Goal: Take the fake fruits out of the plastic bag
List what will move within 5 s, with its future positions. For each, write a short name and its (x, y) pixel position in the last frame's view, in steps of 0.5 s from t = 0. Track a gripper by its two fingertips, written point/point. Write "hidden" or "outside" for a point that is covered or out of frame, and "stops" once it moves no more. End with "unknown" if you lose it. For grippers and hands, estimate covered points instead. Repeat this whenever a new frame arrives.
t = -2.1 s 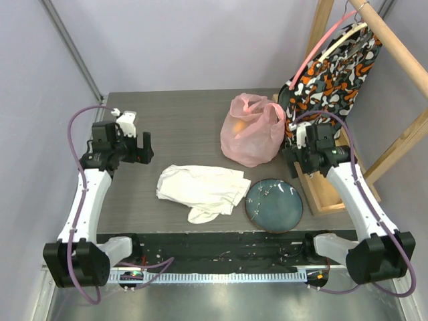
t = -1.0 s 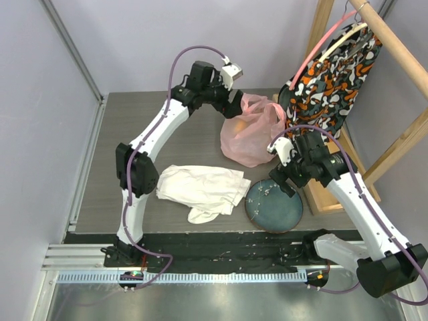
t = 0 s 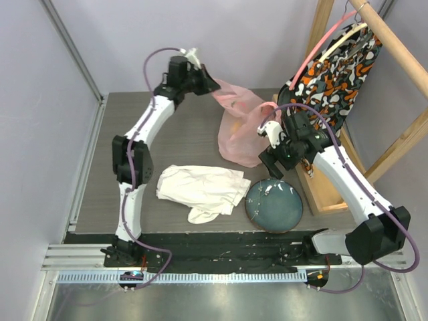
pink plastic bag: (245, 125) (229, 121) (227, 120) (227, 120) (227, 120) (227, 120) (227, 120) (228, 121) (229, 123) (223, 117) (205, 106)
white cloth: (203, 191) (203, 191) (203, 191) (197, 190) (160, 185) (150, 184) stops
dark teal plate: (274, 206) (274, 206) (274, 206) (270, 204) (245, 196) (235, 193) stops
round yellow pear: (236, 128) (216, 136) (213, 136) (213, 136) (213, 136) (213, 136) (213, 136) (213, 136) (213, 136) (212, 136) hidden
robot's left gripper: (219, 86)/(219, 86) (167, 116)/(183, 114) (148, 184)/(165, 188) (163, 189)/(163, 189) (114, 179)/(115, 179) (111, 162)/(123, 162) (149, 88)/(170, 97) (167, 68)/(175, 93) (196, 86)/(194, 102) (187, 74)/(187, 74) (172, 83)/(172, 83)
robot's right gripper: (270, 175)/(285, 159) (274, 202)/(280, 186) (274, 209)/(276, 193) (263, 210)/(263, 195) (234, 198)/(233, 189) (217, 190)/(216, 181) (223, 138)/(231, 125) (226, 107)/(241, 101) (236, 95)/(250, 96) (234, 71)/(234, 71) (257, 80)/(257, 80)

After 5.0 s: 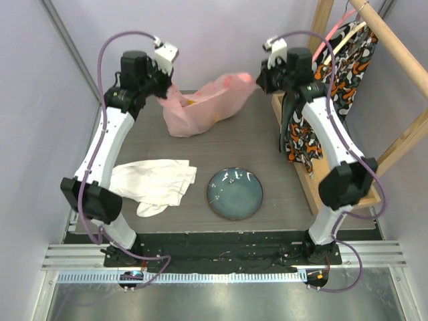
pink plastic bag: (205, 106) (217, 134) (219, 138) (217, 139) (213, 134) (214, 130) (214, 129) (216, 132) stops
dark red apple: hidden hidden hidden hidden hidden (235, 134) (234, 133) (235, 137) (235, 140) stops
brown longan bunch with green leaf: hidden hidden (198, 137) (199, 136) (202, 137) (203, 138) (203, 137) (205, 138) stops
orange mango: hidden (214, 113) (214, 114) hidden (212, 120) (211, 119) (209, 119) (213, 120) stops
robot's left gripper: (172, 83)/(172, 83) (184, 147)/(184, 147) (188, 134)/(188, 134) (189, 126)/(189, 126) (190, 129)/(190, 129) (189, 131)/(189, 131) (190, 131)/(190, 131) (189, 134)/(189, 134) stops
robot's right gripper: (257, 80)/(257, 80) (268, 145)/(278, 137) (221, 142)/(224, 138) (215, 148)/(216, 146) (233, 117)/(234, 116) (229, 131)/(239, 122) (229, 129)/(237, 122) (234, 127)/(239, 122) (227, 139)/(230, 136) (236, 153)/(243, 147) (223, 145)/(239, 136)

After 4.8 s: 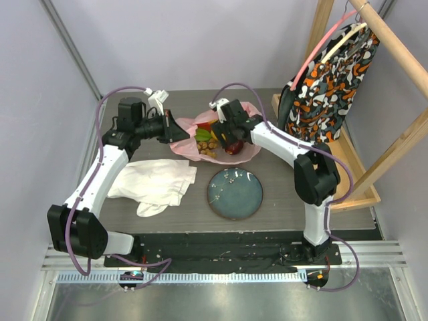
pink plastic bag: (218, 133) (219, 134) (220, 135) (219, 133) (220, 132) (219, 133) (218, 136) (216, 133) (213, 129) (206, 128) (205, 129)
dark red apple: (233, 144) (233, 141) (229, 132) (226, 169) (223, 185) (227, 198) (227, 196) (225, 195) (223, 194) (224, 189) (226, 194)
round yellow pear: (219, 132) (219, 132) (219, 132) (220, 132) (220, 132) hidden (220, 135) (219, 131) (215, 128) (211, 125) hidden
robot's left gripper: (189, 135)/(189, 135) (189, 136)/(189, 136) (189, 137)/(189, 137) (188, 137)/(188, 137) (186, 138)/(186, 138) (186, 143)/(186, 143) (186, 144)/(186, 144) (188, 145)/(188, 145) (188, 145)/(188, 145) (196, 154)/(196, 154) (197, 149)/(197, 149)
robot's right gripper: (222, 142)/(237, 133) (227, 141)/(238, 135) (221, 129)/(233, 121) (223, 178)/(227, 166) (215, 188)/(219, 176) (213, 156)/(222, 137) (219, 148)/(227, 140) (215, 132)/(228, 121) (208, 137)/(221, 127) (199, 130)/(214, 122) (208, 135)/(223, 129)

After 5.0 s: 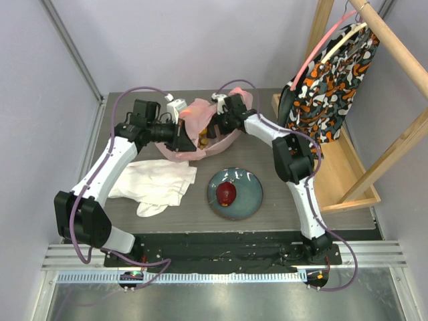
pink plastic bag: (205, 128) (227, 138) (232, 139) (231, 133) (233, 132) (232, 134) (230, 132) (228, 132) (228, 135) (227, 132) (225, 125)
round yellow pear: hidden (246, 141) (245, 138) (239, 136) (237, 133) (238, 129) (237, 164) (233, 177) (240, 183) (243, 186) (244, 187)
yellow-green starfruit: hidden hidden (257, 136) hidden hidden hidden (247, 127) hidden hidden hidden hidden
brown longan bunch with green leaf: (203, 139) (224, 148) (227, 148) (226, 145) (227, 145) (227, 146) (227, 143) (225, 141) (226, 143) (226, 141) (226, 137)
orange mango: hidden hidden hidden (227, 116) hidden hidden (235, 121) (233, 120) hidden hidden (213, 112)
orange and black patterned garment: (325, 92) (329, 105) (322, 110) stops
robot's left gripper: (197, 149)/(197, 149) (202, 155)/(202, 155) (209, 156)/(209, 156) (210, 152)/(210, 152) (210, 152)/(210, 152) (211, 149)/(211, 149) (214, 140)/(214, 140) (212, 140)/(212, 140) (213, 140)/(213, 140) (214, 139)/(214, 139) (215, 143)/(215, 143)
robot's right gripper: (208, 135)/(224, 129) (241, 141)/(258, 134) (236, 140)/(253, 133) (233, 141)/(249, 132) (238, 138)/(246, 133) (241, 136)/(249, 129) (244, 188)/(247, 177) (237, 182)/(242, 172) (235, 156)/(243, 140) (242, 137)/(251, 130) (237, 125)/(249, 115)

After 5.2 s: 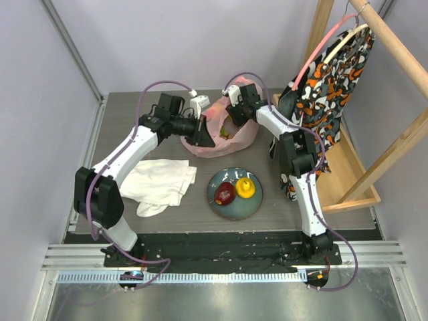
pink plastic bag: (224, 122) (227, 130) (228, 132) (229, 132) (229, 132) (231, 132) (230, 132) (230, 133) (230, 132) (231, 132) (232, 129)
yellow-green starfruit: hidden (239, 136) (244, 141) (246, 141) (248, 140) (249, 140) (249, 142) (250, 143) (248, 140) (240, 143) (232, 169)
orange mango: (213, 112) (227, 122) (228, 122) (229, 121) (231, 121) (231, 121) (231, 122) (231, 122) hidden (231, 122) (231, 120)
robot's left gripper: (215, 145)/(215, 145) (216, 140)/(216, 140) (218, 132)/(218, 132) (217, 139)/(217, 139) (216, 140)/(216, 140) (218, 136)/(218, 136) (219, 141)/(219, 141) (219, 141)/(219, 141) (219, 141)/(219, 141) (220, 140)/(220, 140) (218, 128)/(218, 128)
robot's right gripper: (235, 121)/(243, 115) (240, 126)/(244, 121) (240, 141)/(247, 133) (239, 139)/(250, 130) (241, 136)/(246, 132) (239, 126)/(245, 121) (248, 157)/(260, 151) (240, 140)/(256, 131) (242, 142)/(252, 134) (231, 146)/(237, 132) (225, 179)/(223, 164)

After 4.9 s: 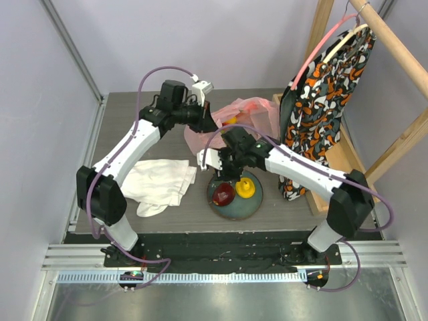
pink plastic bag: (232, 129) (232, 129) (232, 129) (232, 129) (231, 134) (231, 137) (226, 137) (224, 136) stops
yellow-green starfruit: (231, 169) (233, 168) (230, 171) (230, 180) stops
brown longan bunch with green leaf: hidden hidden hidden hidden (227, 142) (222, 144) (220, 143) (219, 143) (216, 144) (219, 143) (225, 142)
red chili pepper: (225, 125) hidden hidden hidden hidden (224, 128) hidden hidden hidden hidden (215, 126)
robot's left gripper: (218, 129)/(218, 129) (218, 129)/(218, 129) (220, 132)/(220, 132) (221, 124)/(221, 124) (217, 143)/(217, 143) (206, 149)/(206, 149) (203, 146)/(203, 146) (203, 145)/(203, 145) (203, 146)/(203, 146) (205, 144)/(205, 144) (206, 135)/(206, 135)
robot's right gripper: (224, 179)/(223, 164) (228, 175)/(226, 162) (227, 173)/(226, 158) (229, 162)/(230, 151) (234, 132)/(237, 128) (236, 145)/(242, 139) (222, 133)/(231, 125) (214, 134)/(222, 127) (210, 135)/(211, 134) (222, 136)/(223, 135) (240, 150)/(241, 148)

